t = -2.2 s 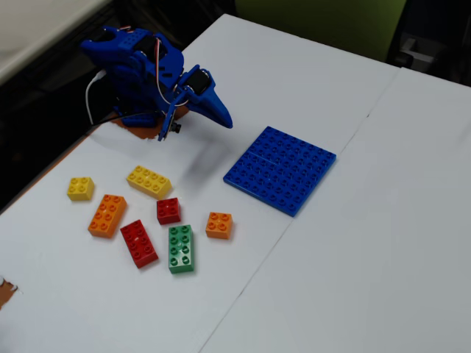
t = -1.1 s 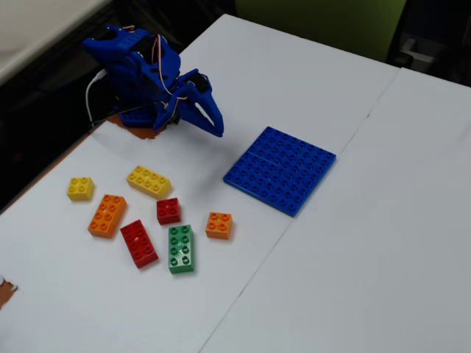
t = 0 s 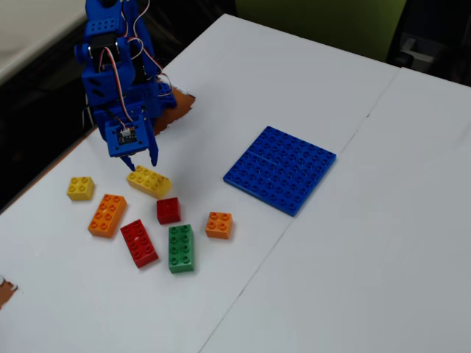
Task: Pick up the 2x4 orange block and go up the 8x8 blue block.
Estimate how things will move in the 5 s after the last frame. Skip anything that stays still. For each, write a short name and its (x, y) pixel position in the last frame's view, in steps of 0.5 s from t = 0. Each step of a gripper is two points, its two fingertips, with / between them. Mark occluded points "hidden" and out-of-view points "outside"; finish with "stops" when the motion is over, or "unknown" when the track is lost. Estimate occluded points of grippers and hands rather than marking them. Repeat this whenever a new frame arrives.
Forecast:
orange 2x4 block: (107, 215) (107, 215) (107, 215) (107, 215) (99, 214) (149, 171) (198, 129) (241, 109) (277, 124) (278, 132) (277, 135)
gripper: (136, 172)/(152, 169) (102, 187)/(134, 184) (85, 205)/(124, 202) (91, 208)/(123, 206) (93, 215)/(110, 215) (89, 203)/(108, 201) (168, 154)/(188, 146) (250, 104)/(266, 92) (269, 133)/(281, 121) (275, 145)/(287, 133) (270, 143)/(281, 131)

